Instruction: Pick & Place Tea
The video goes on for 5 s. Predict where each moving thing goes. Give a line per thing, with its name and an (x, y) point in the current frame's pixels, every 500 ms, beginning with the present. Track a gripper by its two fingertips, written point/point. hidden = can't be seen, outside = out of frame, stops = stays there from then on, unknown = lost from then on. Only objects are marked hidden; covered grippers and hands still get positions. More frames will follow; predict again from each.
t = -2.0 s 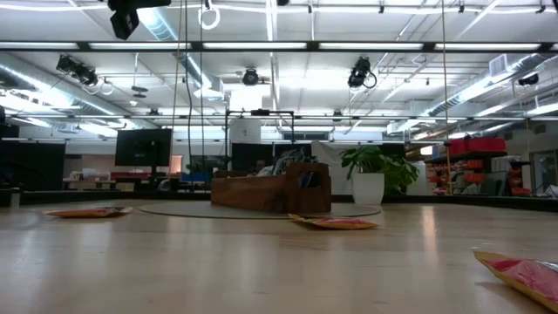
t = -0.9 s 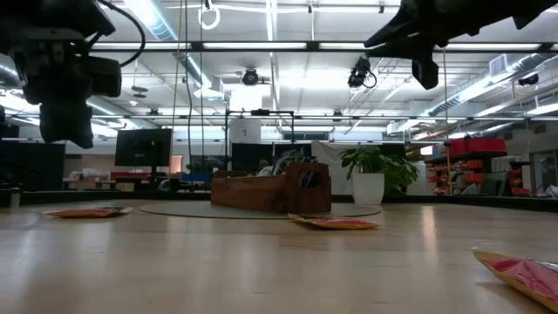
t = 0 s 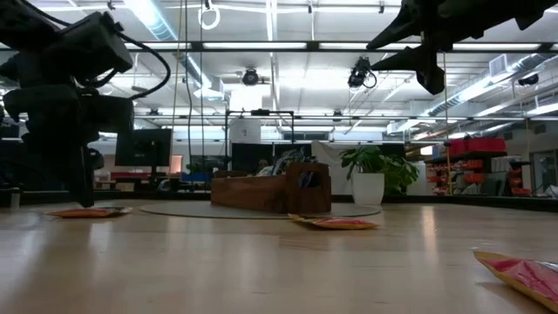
red and yellow tea packet: (89, 213) (102, 209) (99, 211) (98, 214) (101, 214) (109, 210) (132, 181) (179, 112) (219, 64) (227, 57) (225, 58)
robot's left gripper: (89, 204)/(83, 194) (89, 220)/(80, 217) (91, 213)/(91, 213) (112, 188)/(110, 186) (116, 207)/(104, 202) (108, 222)/(100, 223) (116, 205)/(116, 205) (184, 112)/(184, 112) (222, 67)/(222, 67) (226, 61)/(226, 61) (224, 63)/(224, 63)
robot's right gripper: (366, 49)/(370, 68) (367, 52)/(371, 71) (367, 54)/(372, 73) (367, 54)/(372, 73) (369, 60)/(374, 78) (368, 62)/(374, 80) (359, 36)/(363, 56) (357, 26)/(362, 49) (304, 19)/(310, 43) (257, 29)/(267, 51) (246, 38)/(257, 59)

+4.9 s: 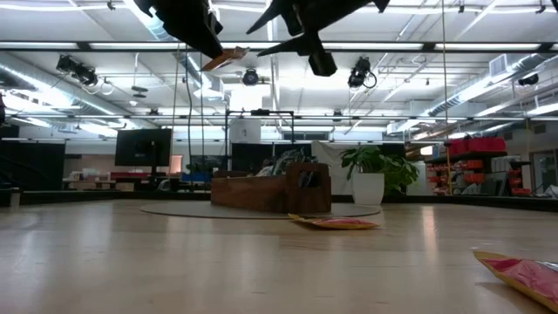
red and yellow tea packet: (225, 58) (225, 58) (224, 60) (237, 35) (249, 11) hidden hidden (239, 0) (230, 3) (224, 5) (223, 4)
robot's left gripper: (224, 62)/(224, 62) (224, 62)/(224, 62) (227, 59)/(226, 57) (234, 16)/(233, 8) (232, 19)/(231, 3) (233, 18)/outside (233, 15)/outside (231, 3)/(231, 2) (214, 14)/(214, 13) (212, 13)/(211, 12) (209, 13)/(209, 12)
robot's right gripper: (248, 35)/(258, 56) (237, 44)/(247, 64) (239, 51)/(239, 52) (274, 34)/(274, 34) outside outside outside outside outside outside outside/(240, 0)

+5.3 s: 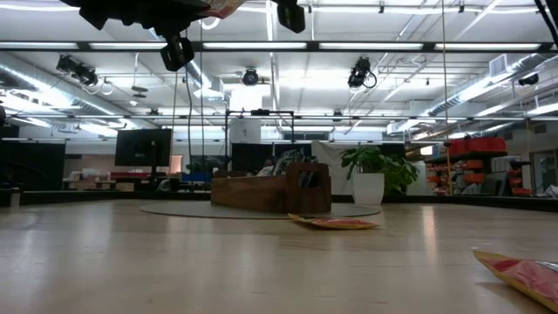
red and yellow tea packet: (221, 3) (233, 11) (244, 43) (248, 86) (253, 129) (251, 154) (250, 171) (249, 178) (252, 180) stops
robot's left gripper: (209, 13)/(209, 12) (211, 15)/(209, 8) (181, 18)/(180, 10) (162, 20)/(162, 13) stops
robot's right gripper: outside outside (257, 26)/(257, 26) (263, 76)/(263, 76) (257, 115)/(257, 115) (255, 140)/(255, 140) (251, 158)/(251, 158) (250, 166)/(251, 166) (248, 162)/(257, 165) (241, 106)/(249, 116) (270, 48)/(272, 64)

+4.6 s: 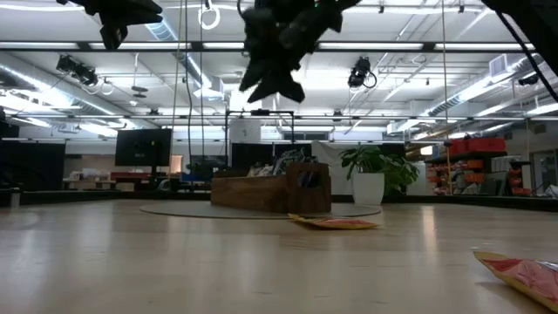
red and yellow tea packet: (334, 222) (334, 222) (334, 222) (334, 222) (333, 222) (331, 221) (329, 220) (328, 204) (290, 139) (256, 71) (242, 28)
robot's left gripper: (162, 22)/(162, 14) (162, 22)/(162, 14) (162, 22)/(162, 14) (162, 25)/(162, 17) (162, 26)/(162, 18) (161, 27)/(161, 19) (160, 28)/(160, 20) (159, 31)/(159, 23) (160, 29)/(160, 21) (167, 12)/(167, 2) (194, 32)/(198, 4)
robot's right gripper: (241, 91)/(248, 102) (278, 46)/(279, 62) (284, 55)/(284, 70) (338, 116)/(340, 129) (333, 164)/(338, 175) (338, 217)/(343, 218) (337, 226)/(341, 226) (345, 217)/(345, 217) (291, 130)/(291, 130) (253, 60)/(253, 60) (251, 28)/(251, 28)

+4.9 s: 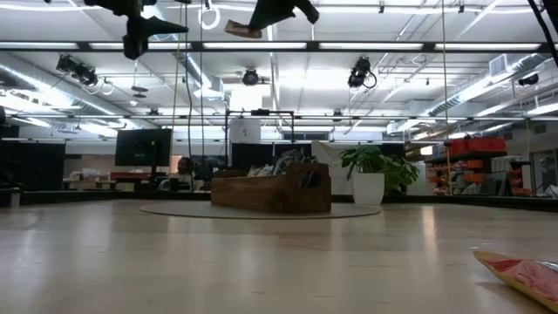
red and yellow tea packet: (243, 30) (239, 23) (235, 17) (226, 12) (221, 13) (209, 7) (197, 0) (197, 0) (197, 0) (214, 18) (235, 40)
robot's left gripper: (187, 30)/(189, 4) (210, 44)/(216, 17) (220, 36)/(224, 8) (222, 23)/(223, 19) (217, 18)/(217, 17) (204, 4)/(204, 2) (201, 1)/outside (200, 2)/(200, 1) (202, 3)/(201, 1) outside outside
robot's right gripper: (250, 29)/(250, 29) (245, 18)/(245, 18) (243, 16)/(243, 16) (233, 5)/(233, 5) outside outside outside outside outside outside (262, 26)/(262, 26)

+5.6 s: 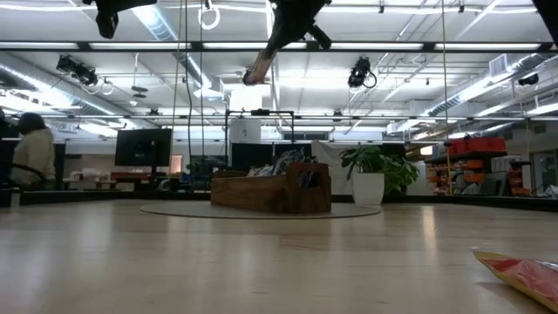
red and yellow tea packet: (261, 67) (253, 110) (249, 149) (251, 174) (253, 180) stops
robot's left gripper: (158, 3)/outside (158, 3)/outside (158, 3)/outside (158, 3)/outside (158, 3)/outside (158, 3)/outside (158, 3)/outside (134, 20)/(132, 14) (106, 24)/outside (52, 73)/(25, 23) (16, 153)/outside
robot's right gripper: (267, 51)/(267, 51) (255, 97)/(255, 97) (250, 135)/(250, 135) (250, 162)/(250, 162) (250, 166)/(253, 166) (245, 155)/(257, 157) (242, 105)/(255, 111) (237, 58)/(249, 69) (231, 29)/(242, 45) outside outside

